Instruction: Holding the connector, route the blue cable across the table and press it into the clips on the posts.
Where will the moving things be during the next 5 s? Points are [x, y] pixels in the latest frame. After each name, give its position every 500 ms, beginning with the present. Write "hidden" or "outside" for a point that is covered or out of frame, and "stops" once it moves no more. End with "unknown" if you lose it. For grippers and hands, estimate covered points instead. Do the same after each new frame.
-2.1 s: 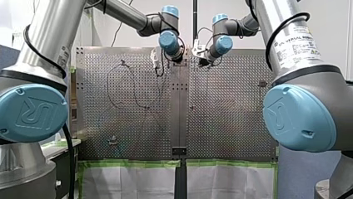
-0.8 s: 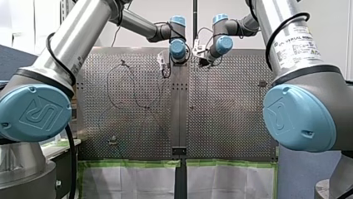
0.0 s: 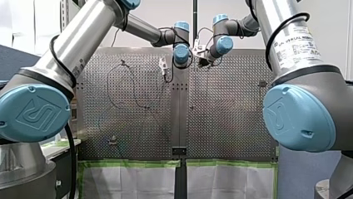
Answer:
blue cable with connector: [139, 98] [139, 98] [139, 98] [139, 98] [140, 98] [140, 99] [141, 99] [143, 100] [145, 101] stops
robot's left gripper: [182, 64] [182, 64] [182, 66] [182, 66] [180, 64] [180, 64] [178, 77] [179, 95] [178, 106] [177, 112] [181, 110]
robot's right gripper: [200, 63] [200, 63] [201, 63] [201, 64] [201, 72] [201, 81] [204, 88] [207, 95] [208, 101] [209, 106] [211, 108]

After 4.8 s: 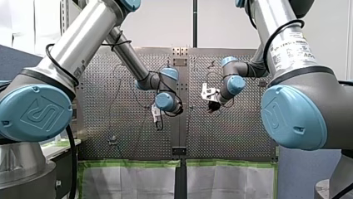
robot's left gripper: [180, 108] [183, 110] [183, 110] [179, 106] [179, 106] [181, 106] [187, 104] [199, 100] [200, 108] [205, 101] [208, 108]
robot's right gripper: [210, 108] [212, 107] [215, 108] [218, 105] [220, 104] [222, 105] [225, 106] [229, 106] stops

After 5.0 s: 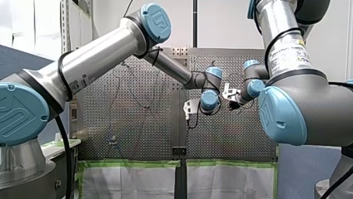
blue cable with connector: [152, 99] [152, 99] [152, 99] [152, 99] [153, 99] [153, 97] [153, 95] [154, 93] stops
robot's left gripper: [208, 108] [208, 107] [206, 112] [206, 109] [208, 107] [207, 101] [209, 83] [209, 72] [209, 72] [208, 70] [204, 68]
robot's right gripper: [231, 106] [231, 106] [230, 106] [230, 106] [230, 106] [230, 99] [232, 83] [233, 71] [229, 69] [228, 62] [228, 60]

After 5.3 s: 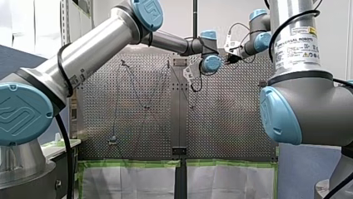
robot's left gripper: [202, 67] [201, 72] [201, 71] [204, 74] [205, 71] [211, 67] [204, 57] [198, 47] [189, 37] [194, 40] [195, 56]

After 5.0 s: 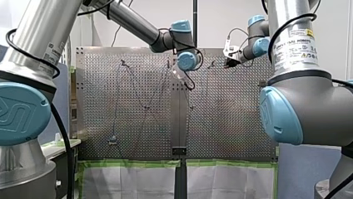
robot's left gripper: [195, 56] [193, 64] [181, 73] [162, 81] [156, 88] [161, 99] [154, 110] [144, 122] [142, 126] stops

